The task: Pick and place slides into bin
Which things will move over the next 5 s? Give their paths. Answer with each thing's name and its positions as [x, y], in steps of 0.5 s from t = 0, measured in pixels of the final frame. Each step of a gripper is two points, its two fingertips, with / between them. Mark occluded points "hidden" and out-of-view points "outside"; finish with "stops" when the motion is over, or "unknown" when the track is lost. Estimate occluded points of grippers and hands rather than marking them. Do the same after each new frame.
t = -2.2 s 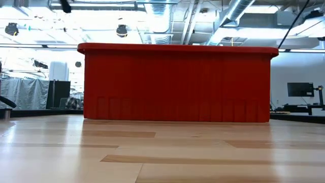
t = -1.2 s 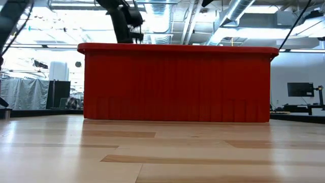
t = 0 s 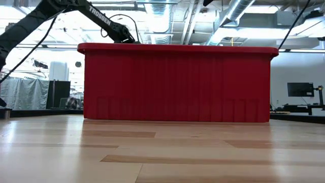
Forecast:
robot's left gripper: [132, 91]/[131, 91] [135, 91]/[134, 91] [129, 103]/[128, 103] [127, 101]/[127, 102] [131, 92]/[131, 93] [128, 100]/[127, 102] [127, 103]/[126, 104] [125, 102]/[124, 103] [141, 83]/[140, 85] [148, 87]/[148, 89] [150, 91]/[149, 93]

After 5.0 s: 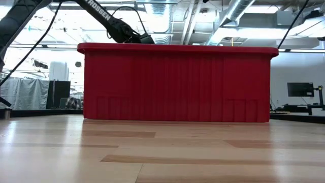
robot's left gripper: [150, 91]/[149, 93] [147, 101]/[146, 102] [145, 101]/[144, 103] [151, 72]/[151, 72] [125, 7]/[127, 6] outside [85, 29]/[85, 25] [74, 19]/[72, 14] [75, 21]/[74, 16] [75, 20]/[74, 15] [71, 10]/[68, 4]
robot's right gripper: [204, 3]/[204, 3] [203, 2]/[203, 2] [204, 2]/[204, 2] [205, 3]/[205, 3] outside outside outside outside outside outside outside

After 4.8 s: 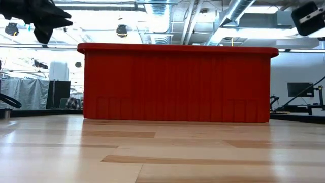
robot's left gripper: [74, 23]/[72, 18] [75, 10]/[70, 2] outside [52, 20]/[43, 12] [50, 32]/[42, 25] stops

